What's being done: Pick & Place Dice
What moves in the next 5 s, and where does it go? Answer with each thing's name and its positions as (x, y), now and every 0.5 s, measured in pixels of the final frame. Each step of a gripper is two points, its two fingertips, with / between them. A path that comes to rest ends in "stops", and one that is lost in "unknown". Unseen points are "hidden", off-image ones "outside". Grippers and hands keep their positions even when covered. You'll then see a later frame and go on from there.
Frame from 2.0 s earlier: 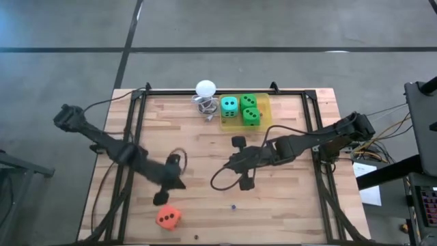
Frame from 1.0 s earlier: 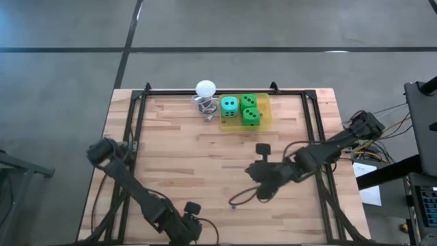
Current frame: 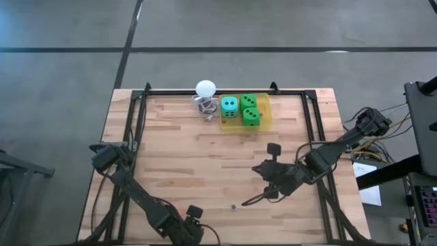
small brown die: hidden hidden hidden hidden hidden hidden hidden hidden (212, 156) (216, 151) (219, 146)
robot's left gripper: (199, 233)/(195, 241) (198, 233)/(195, 241) (199, 231)/(195, 239) (199, 233)/(195, 239) (199, 235)/(196, 239) (198, 236)/(196, 239) (205, 226)/(204, 229) (216, 186)/(216, 188) (212, 158)/(211, 160) (220, 146)/(219, 148) (220, 145)/(219, 147)
robot's right gripper: (253, 168)/(253, 168) (252, 169)/(252, 169) (252, 170)/(252, 170) (252, 172)/(252, 171) (252, 173)/(252, 172) (252, 175)/(252, 174) (249, 176)/(249, 176) (248, 167)/(248, 161) (230, 158)/(231, 150) (221, 146)/(222, 139) (216, 146)/(217, 139)

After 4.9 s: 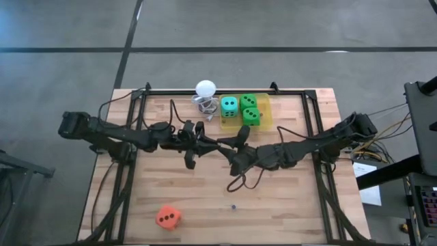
small brown die: (219, 146) (219, 146) (219, 145) (219, 145) (219, 144) (219, 144) (219, 143) (219, 143) (226, 129) (231, 118) hidden
robot's left gripper: (220, 145)/(220, 147) (220, 144)/(220, 146) (220, 143)/(220, 145) (220, 143)/(220, 145) (220, 143)/(220, 145) (220, 142)/(219, 147) (220, 141)/(219, 146) (220, 141)/(219, 146) (220, 146)/(219, 152) (203, 140)/(203, 146) (199, 140)/(199, 145)
robot's right gripper: (216, 147)/(217, 140) (216, 146)/(217, 138) (216, 145)/(217, 139) (216, 143)/(217, 140) (217, 142)/(217, 139) (217, 142)/(217, 139) (217, 142)/(217, 139) (217, 141)/(218, 138) (218, 134)/(218, 132) (235, 111)/(236, 109) (255, 103)/(256, 101)

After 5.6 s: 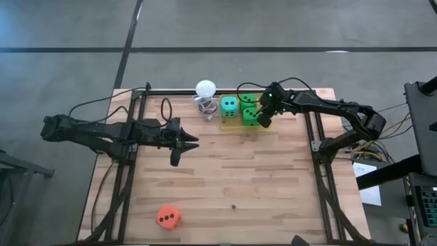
robot's right gripper: (262, 110)/(263, 109) (262, 115)/(264, 111) (266, 116)/(268, 111) (254, 159)/(254, 153) (241, 193)/(239, 185) (234, 210)/(232, 202) (235, 212)/(232, 204) (234, 211)/(231, 203) (234, 209)/(232, 204) (234, 207)/(233, 205) (231, 195)/(231, 193)

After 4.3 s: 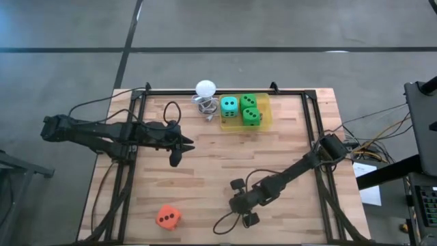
robot's left gripper: (193, 142)/(195, 148) (193, 144)/(194, 149) (193, 148)/(193, 153) (192, 149)/(193, 154) (192, 149)/(192, 154) (192, 149)/(192, 154) (192, 149)/(192, 155) (191, 157)/(191, 162) (184, 199)/(181, 207) (175, 224)/(171, 233) (166, 220)/(161, 232)
robot's right gripper: (234, 207)/(233, 205) (233, 202)/(232, 201) (235, 170)/(235, 168) (253, 126)/(253, 124) (260, 113)/(260, 111) (262, 111)/(263, 109) (260, 112)/(263, 107) (262, 111)/(266, 105) (259, 119)/(262, 113) (252, 131)/(254, 126) (250, 140)/(252, 134)

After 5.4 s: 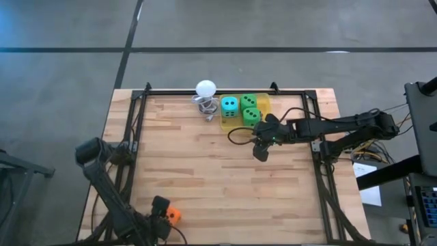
large orange die: (168, 217) (178, 208) (193, 187) (209, 167) (218, 159) stops
robot's left gripper: (167, 215)/(162, 226) (177, 207)/(175, 213) (197, 177)/(196, 182) (214, 155)/(213, 160) (218, 154)/(218, 160) (210, 155)/(211, 161) (194, 154)/(195, 159) (187, 150)/(188, 155) (181, 149)/(182, 153) stops
robot's right gripper: (250, 140)/(252, 135) (248, 139)/(251, 134) (246, 143)/(247, 137) (245, 150)/(245, 144) (243, 153)/(242, 147) (237, 163)/(236, 156) (223, 172)/(220, 164) (217, 172)/(215, 162) (219, 167)/(216, 160) (217, 162)/(217, 161) (217, 161)/(217, 160)

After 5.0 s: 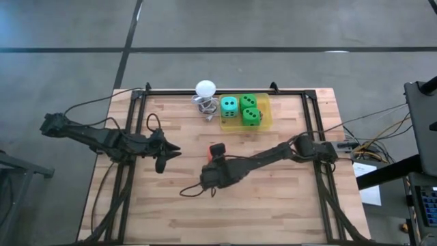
large orange die: (217, 156) (221, 156) (226, 146) (232, 123) (235, 116) hidden hidden hidden hidden hidden hidden
robot's right gripper: (217, 161)/(217, 160) (219, 159)/(219, 158) (224, 149)/(224, 149) (231, 124)/(231, 124) (233, 119)/(233, 119) (233, 117)/(233, 117) (235, 116)/(235, 116) (232, 121)/(232, 121) (231, 123)/(231, 123) (230, 129)/(229, 126) (229, 131)/(229, 122)

